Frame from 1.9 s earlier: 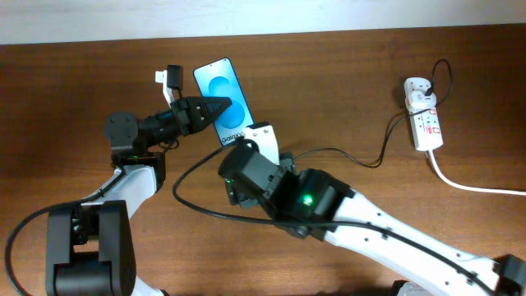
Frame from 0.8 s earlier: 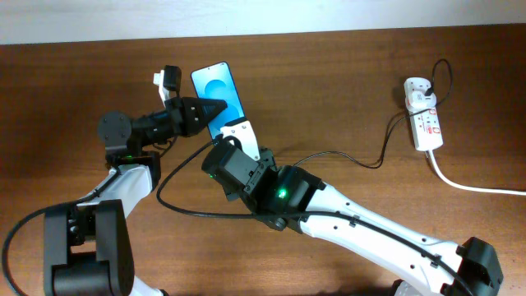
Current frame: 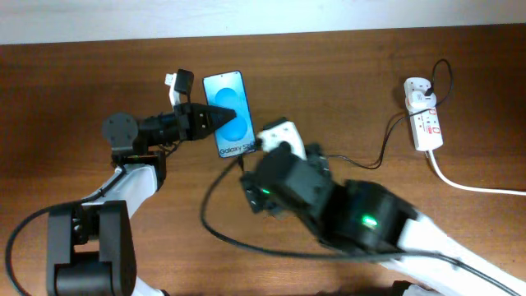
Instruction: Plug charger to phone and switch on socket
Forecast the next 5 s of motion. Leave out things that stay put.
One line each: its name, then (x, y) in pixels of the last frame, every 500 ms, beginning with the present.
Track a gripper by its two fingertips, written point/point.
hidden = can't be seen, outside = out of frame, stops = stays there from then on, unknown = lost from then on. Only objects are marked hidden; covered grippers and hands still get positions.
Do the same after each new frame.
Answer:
blue-screen Galaxy phone: (229, 113) (267, 116) (278, 131) (274, 137) (275, 141) (275, 145) stops
robot's left gripper: (234, 115)/(234, 115) (289, 113)/(290, 113) (284, 134)/(284, 134) (278, 139)/(278, 139) (280, 146)/(285, 144) (274, 146)/(298, 134) (258, 149)/(289, 141) (222, 117)/(260, 115) (153, 134)/(202, 128) (112, 203)/(163, 191) (117, 202)/(164, 189)
robot's right gripper: (246, 173)/(292, 152) (334, 190)/(388, 168) (316, 178)/(370, 159) (294, 173)/(346, 160) (295, 173)/(348, 162) (299, 174)/(351, 162) (300, 171)/(353, 162) (320, 169)/(375, 171) (349, 155)/(403, 170) (366, 143)/(410, 170) (375, 144)/(415, 174)

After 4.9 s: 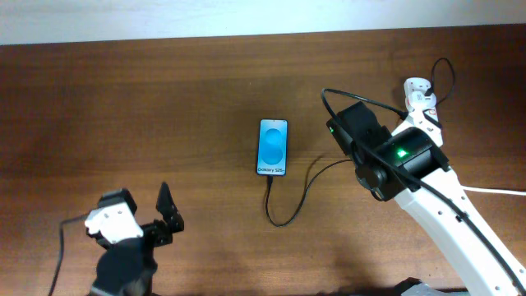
robot's left gripper: (116, 197)/(164, 183) (127, 197)/(173, 191) (156, 192)/(198, 190) (152, 193)/(193, 189) (152, 193)/(194, 189) (152, 193)/(194, 189) (136, 196)/(177, 186) stops
robot's right gripper: (375, 143)/(415, 173) (375, 149)/(415, 178) (379, 153)/(421, 183) (405, 149)/(429, 173) (440, 137)/(440, 137) (441, 115)/(441, 115) (449, 118)/(449, 118) (437, 107)/(437, 107) (432, 115)/(432, 115) (433, 108)/(433, 108) (431, 111)/(431, 111)

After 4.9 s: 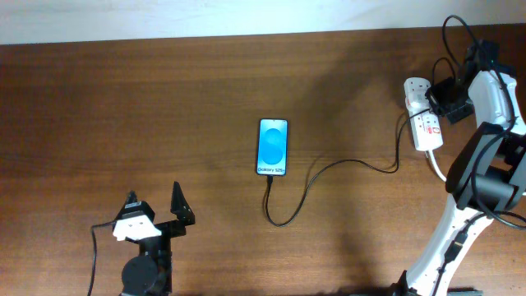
robot's left gripper: (134, 194)/(175, 183) (116, 199)/(157, 182) (116, 199)/(156, 183) (116, 199)/(156, 183) (116, 199)/(156, 182) (116, 199)/(156, 182) (116, 199)/(156, 182) (116, 199)/(156, 182) (121, 194)/(166, 185) (133, 188)/(179, 188) (133, 188)/(179, 188)
robot's right gripper: (431, 111)/(431, 111) (484, 91)/(485, 91) (468, 116)/(515, 147) (475, 131)/outside (499, 206)/outside (410, 172)/(455, 175) (380, 172)/(419, 175) stops

